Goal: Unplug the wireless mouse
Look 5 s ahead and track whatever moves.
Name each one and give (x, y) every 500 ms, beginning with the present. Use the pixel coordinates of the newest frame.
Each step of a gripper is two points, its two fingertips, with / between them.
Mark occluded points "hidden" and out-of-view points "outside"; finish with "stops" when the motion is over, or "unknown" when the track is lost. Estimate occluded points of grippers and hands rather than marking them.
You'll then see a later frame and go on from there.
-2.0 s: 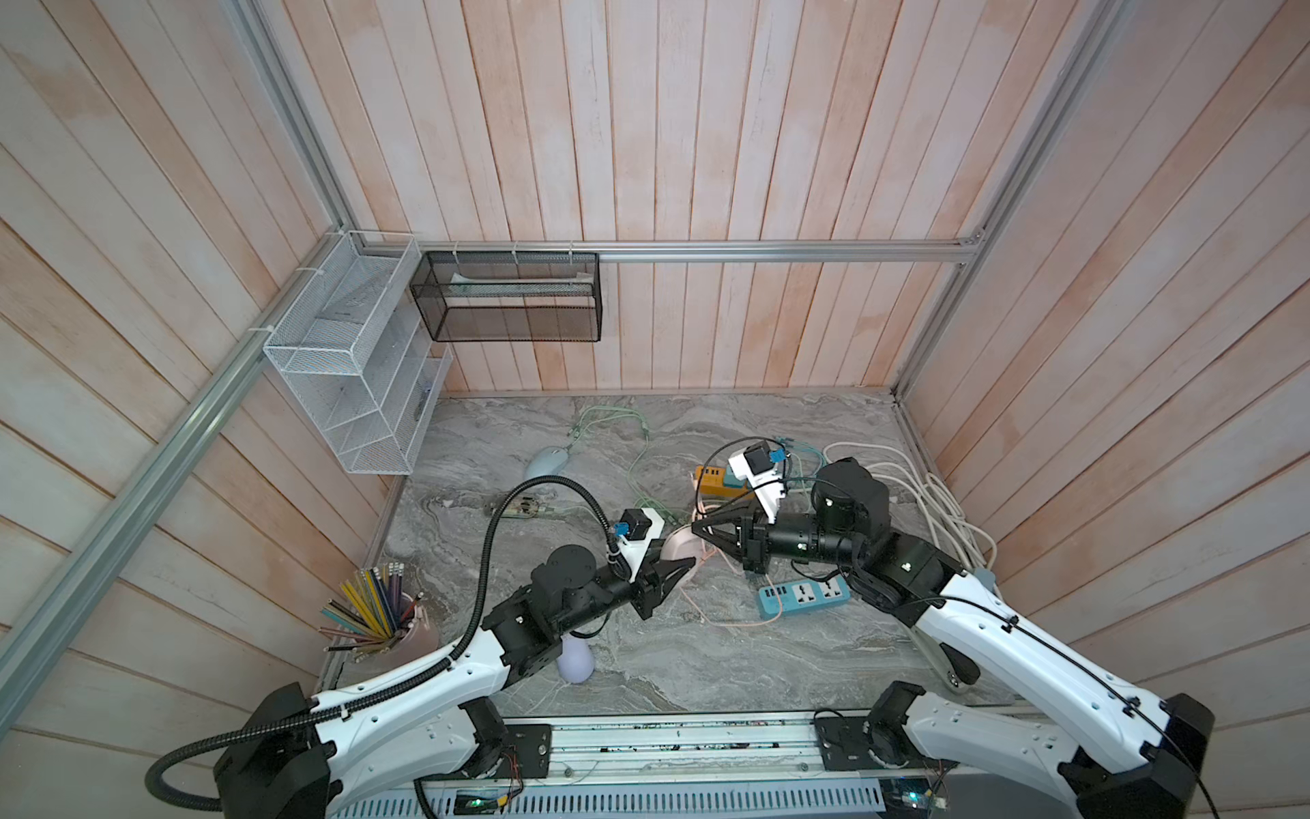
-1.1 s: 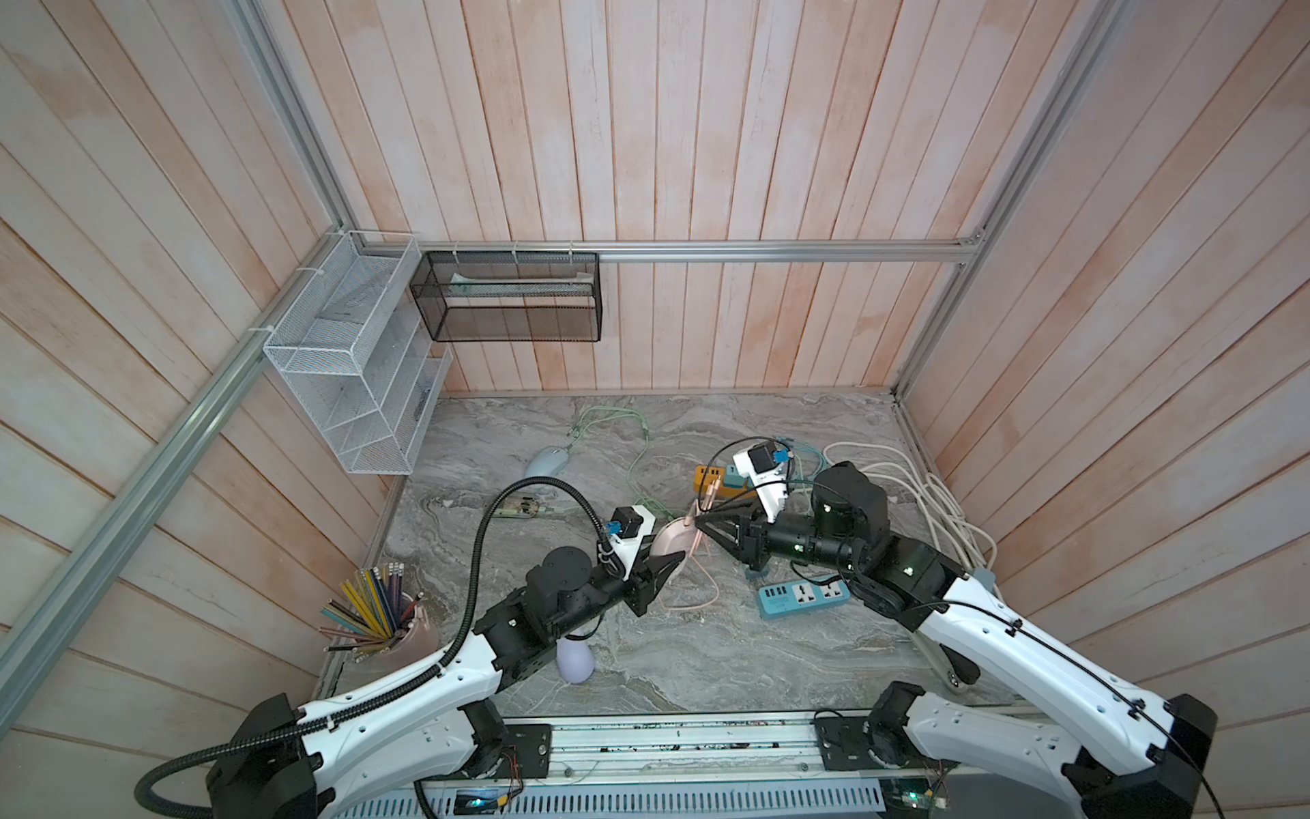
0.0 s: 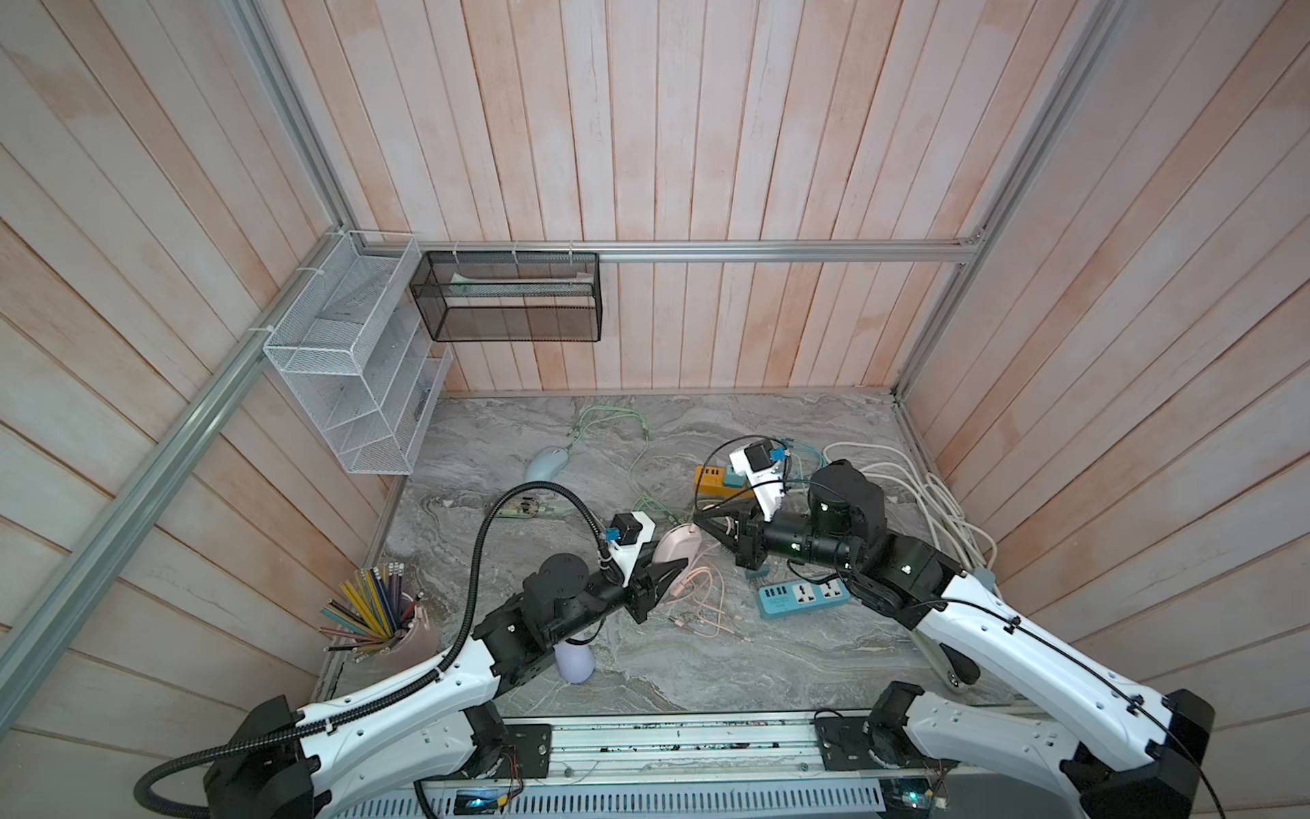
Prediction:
pink wireless mouse: (675, 549) (672, 551) (668, 552) (623, 554) hidden hidden hidden hidden hidden (536, 571) (536, 571)
pink charging cable: (704, 584) (719, 590) (734, 597) (737, 562) (729, 574) (725, 583) (722, 590) (713, 613) stops
robot's left gripper: (670, 545)/(684, 559) (667, 548)/(681, 563) (667, 546)/(681, 562) (624, 572)/(640, 582) (530, 554)/(548, 548) (513, 574)/(529, 569) (516, 564)/(563, 550) (556, 523)/(602, 516) (602, 535)/(635, 544) (646, 547)/(667, 557) (668, 558)/(687, 569)
robot's right gripper: (697, 515)/(698, 514) (704, 518)/(705, 517) (715, 517)/(717, 516) (760, 443)/(762, 443) (747, 478)/(748, 477) (746, 494)/(748, 493) (741, 511)/(743, 511) (713, 573)/(719, 572) (719, 561)/(745, 554) (720, 626)/(744, 619) (733, 630)/(749, 644)

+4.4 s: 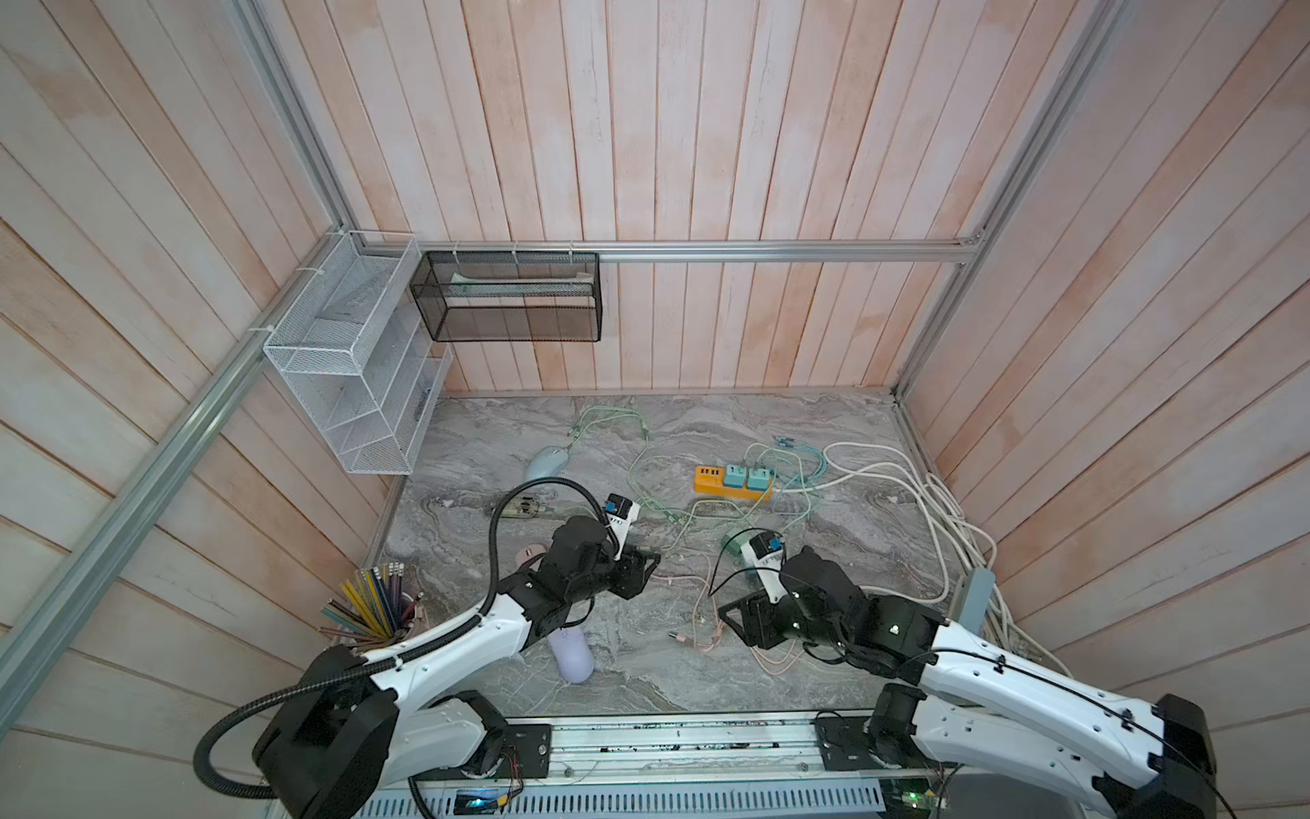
pink charging cable: (714, 616) (710, 618) (706, 619) (702, 620) (705, 632) (710, 637) (723, 546) (765, 441) (798, 425) (780, 427) (791, 432)
robot's left gripper: (637, 549)/(659, 559) (668, 551)/(687, 562) (668, 577)/(686, 588) (678, 590)/(694, 599) (696, 623)/(704, 628) (696, 627)/(704, 633) (655, 536)/(669, 546) (608, 535)/(624, 542) stops
robot's right gripper: (721, 611)/(745, 601) (732, 628)/(751, 639) (722, 620)/(738, 640) (705, 606)/(722, 626) (697, 594)/(710, 609) (698, 605)/(699, 606) (699, 536)/(701, 537) (803, 373)/(805, 374) (815, 390)/(816, 392) (791, 386)/(792, 388) (793, 414)/(814, 427)

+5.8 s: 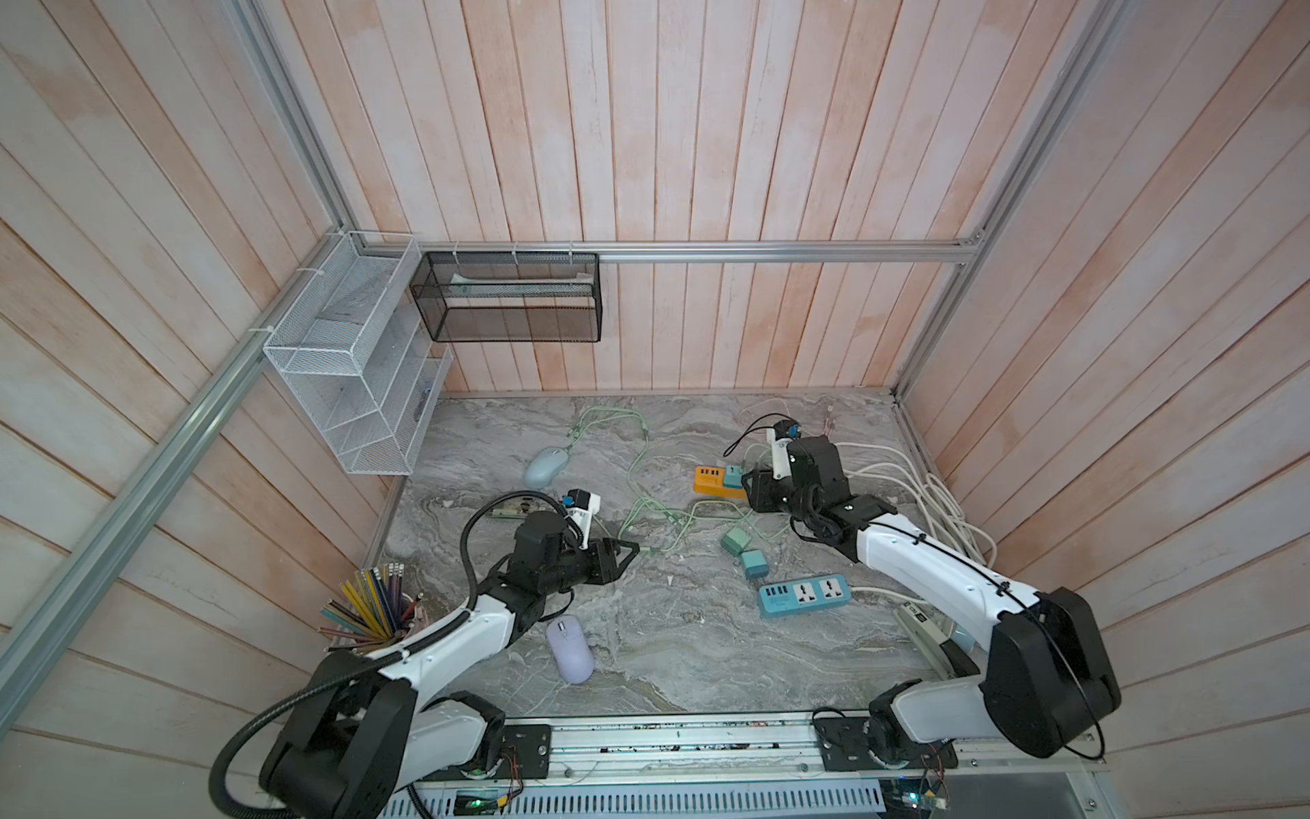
robot's left gripper: (621, 547)/(638, 547) (674, 460)/(688, 463) (688, 467)/(702, 472) (697, 471)/(711, 476) stops
robot's right gripper: (742, 478)/(762, 478) (728, 473)/(748, 475) (725, 461)/(744, 466) (726, 463)/(745, 469) (726, 464)/(743, 470) (724, 468)/(742, 473) (731, 472)/(748, 477) (734, 470)/(752, 474) (735, 457)/(738, 457) (736, 458)/(738, 458) (744, 431)/(745, 431)

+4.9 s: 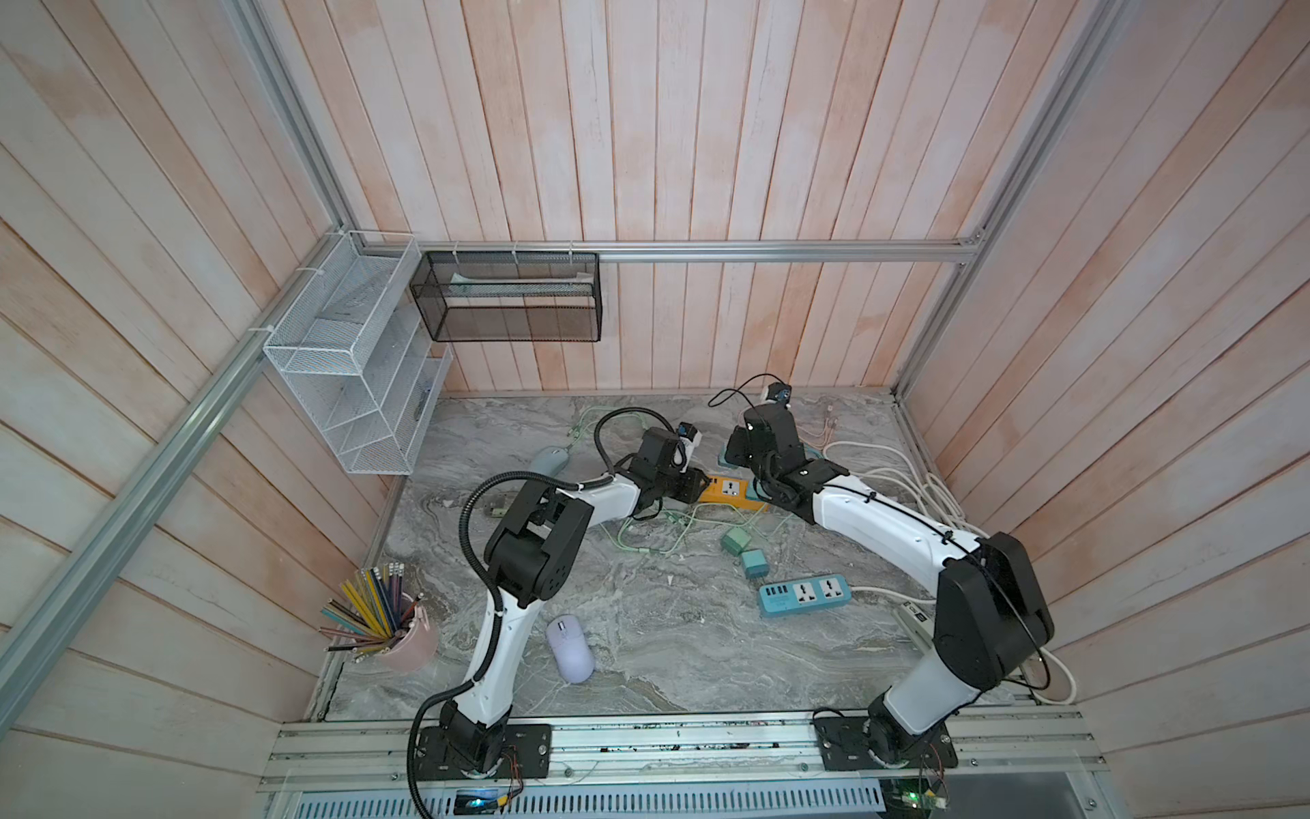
teal USB charger: (729, 461) (749, 455) (745, 469) (741, 484) (741, 486) (711, 469) (706, 412) hidden hidden hidden (733, 469)
light green charging cable: (659, 524) (659, 524) (659, 524) (659, 524) (659, 524) (659, 524) (659, 524) (657, 526) (648, 532) (640, 539) (633, 545)
robot's left gripper: (694, 477)/(709, 482) (693, 477)/(707, 489) (725, 480)/(737, 507) (735, 473)/(747, 500) (738, 484)/(744, 496) (705, 478)/(712, 487) (707, 419)/(713, 427) (725, 442)/(743, 463) (666, 390)/(693, 413) (625, 486)/(649, 507) (533, 482)/(569, 486)
robot's right gripper: (743, 433)/(745, 433) (770, 431)/(771, 431) (756, 464)/(757, 464) (749, 472)/(750, 472) (754, 463)/(755, 463) (806, 413)/(807, 413) (816, 436)/(818, 437) (807, 441)/(808, 441) (735, 449)/(736, 448) (709, 476)/(709, 475) (603, 573)/(604, 572)

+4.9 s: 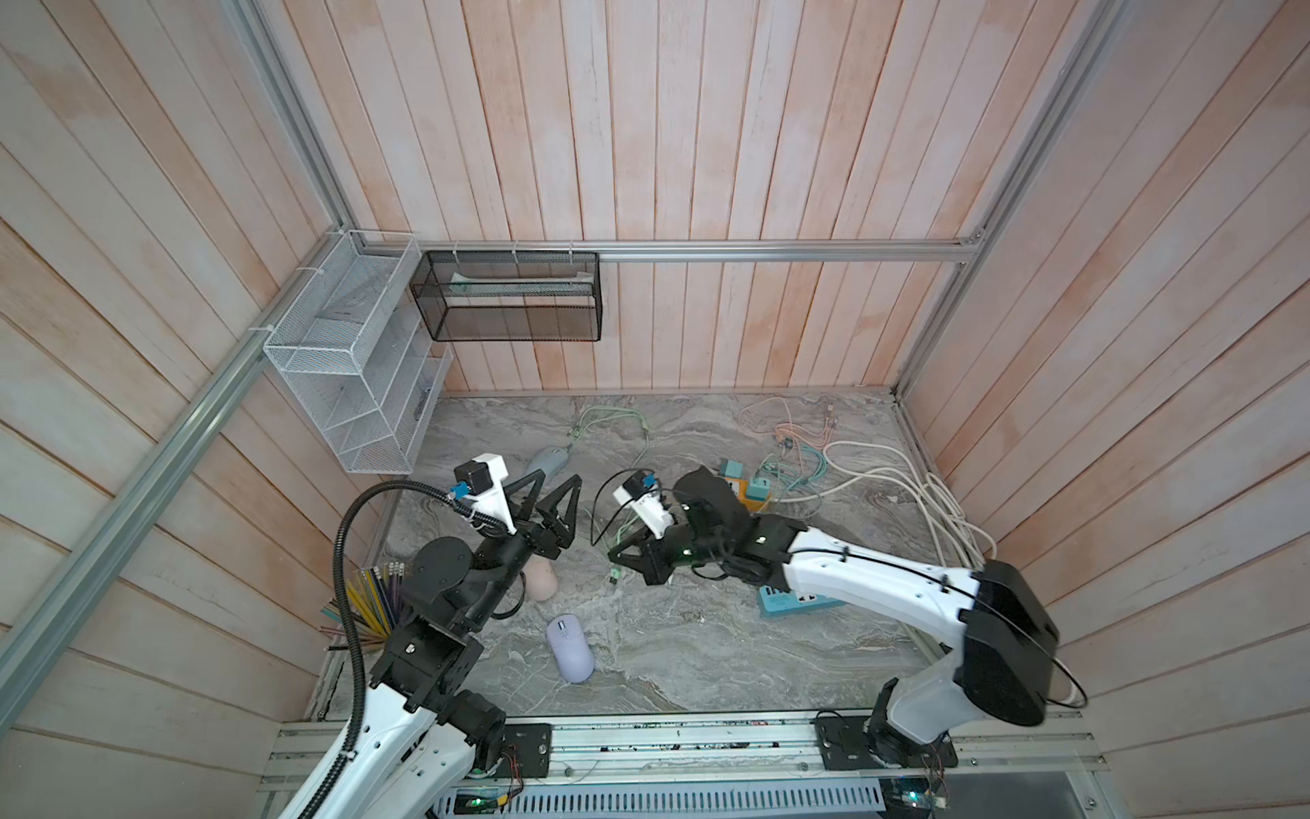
transparent dark wireless mouse: hidden hidden hidden (524, 510) (612, 526) (716, 549) (692, 546) (672, 541) (655, 535) (642, 533) (641, 535)
light green charging cable: (632, 545) (635, 546) (637, 548) (645, 545) (671, 524) (710, 530) (707, 507) (699, 496) (687, 493) (677, 494) (673, 496)
robot's left gripper: (545, 473)/(579, 479) (508, 500)/(548, 503) (506, 501)/(546, 505) (509, 501)/(551, 506) (570, 513)/(602, 536) (600, 514)/(627, 549) (620, 515)/(644, 556) (646, 523)/(668, 569) (653, 512)/(679, 554) (651, 501)/(674, 532) (650, 502)/(672, 532)
robot's right gripper: (611, 556)/(612, 555) (591, 552)/(601, 544) (606, 552)/(620, 541) (619, 552)/(620, 551) (665, 503)/(666, 503) (708, 483)/(708, 482) (727, 447)/(727, 446) (723, 438)/(723, 437) (717, 431)/(716, 431) (708, 438)/(707, 437) (703, 436)/(703, 436)

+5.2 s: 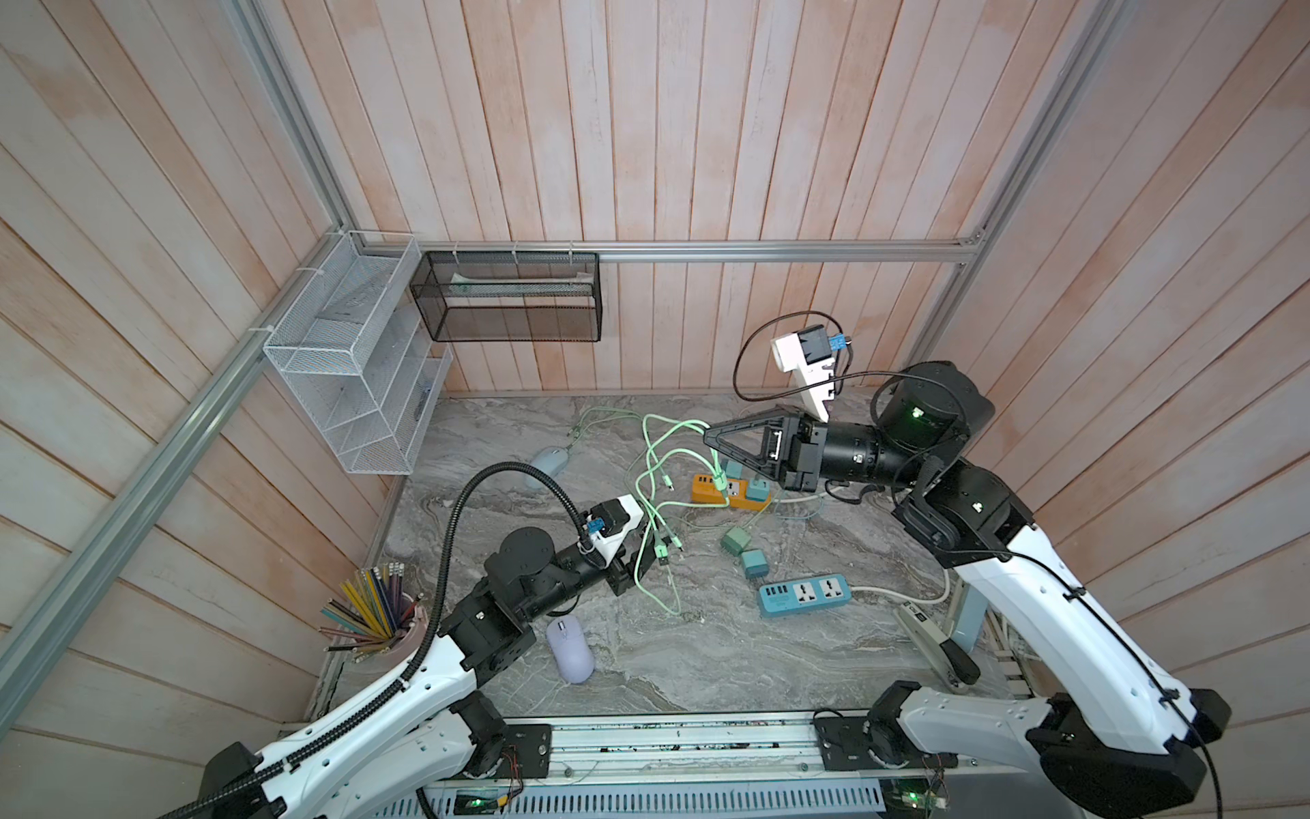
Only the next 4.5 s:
transparent dark wireless mouse: (641, 536) (639, 536) (647, 547) (655, 559) (658, 558) (662, 557) (664, 556) (665, 555) (674, 554) (687, 550)
light green charging cable: (671, 498) (675, 523) (679, 565) (680, 581) (677, 586) (674, 590) (673, 592) (673, 592) (684, 590) (698, 587)
robot's left gripper: (652, 504)/(673, 534) (640, 510)/(661, 538) (630, 563)/(645, 592) (641, 575)/(654, 606) (637, 577)/(650, 607) (633, 573)/(647, 603) (635, 567)/(650, 596) (636, 568)/(651, 597) (640, 565)/(655, 595) (663, 555)/(678, 586)
robot's right gripper: (704, 436)/(704, 436) (704, 497)/(705, 496) (711, 559)/(722, 554) (687, 565)/(690, 560) (680, 569)/(683, 565) (676, 569)/(680, 565) (673, 568)/(677, 566) (670, 563)/(673, 562) (678, 556)/(679, 556) (704, 548)/(704, 548)

